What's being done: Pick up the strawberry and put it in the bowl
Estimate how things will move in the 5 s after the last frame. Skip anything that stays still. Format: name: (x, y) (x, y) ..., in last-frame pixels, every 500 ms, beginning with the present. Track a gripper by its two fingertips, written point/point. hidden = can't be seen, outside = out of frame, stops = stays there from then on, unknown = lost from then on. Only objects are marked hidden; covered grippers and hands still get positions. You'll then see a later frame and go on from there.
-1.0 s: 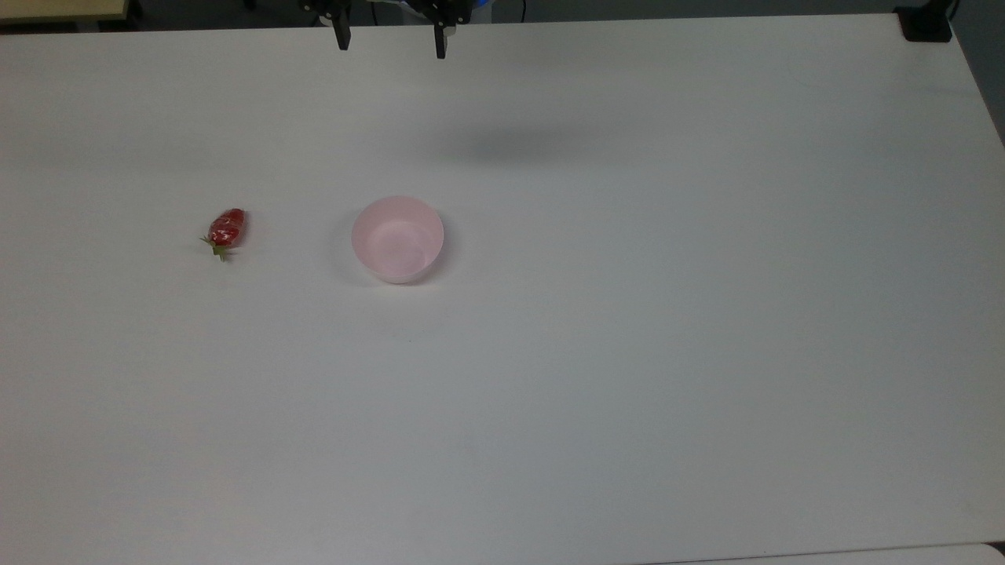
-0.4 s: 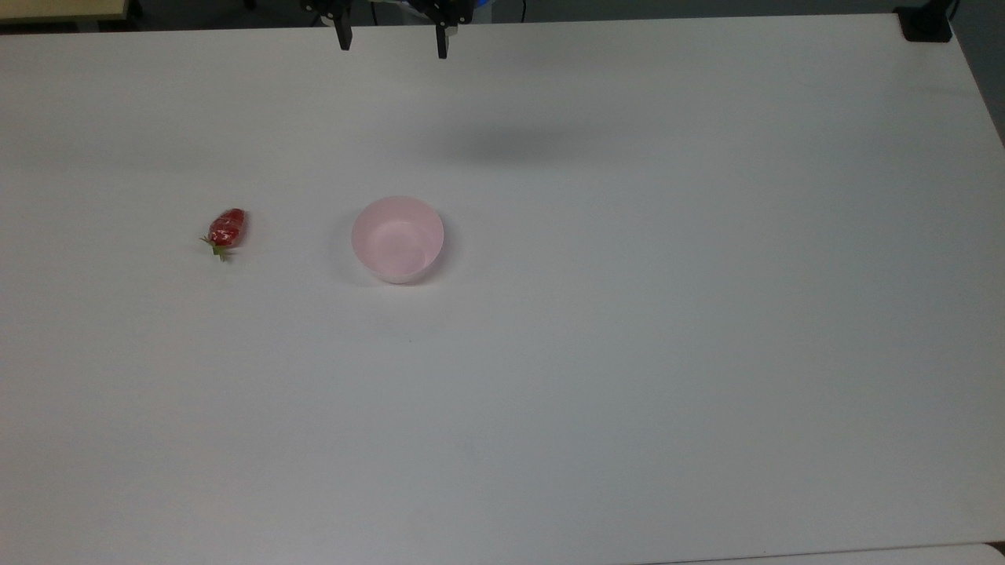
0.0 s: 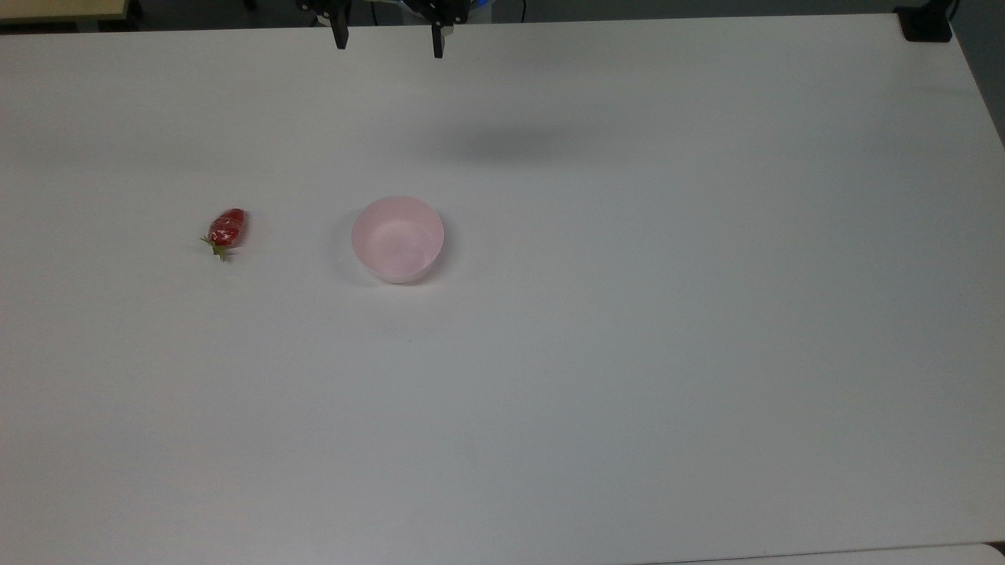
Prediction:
red strawberry: (225, 232) (225, 232) (225, 232) (225, 232) (231, 236) (260, 239) (366, 236) (394, 243) stops
gripper: (347, 49)/(433, 55) (272, 62)/(356, 64) (181, 134)/(256, 148) (197, 213)/(261, 229) (224, 248)/(256, 257) (241, 253)/(268, 259) (353, 246)/(382, 251) (386, 254)/(416, 260) (366, 228)/(433, 241) (364, 90)/(441, 109) (369, 23)/(451, 40)

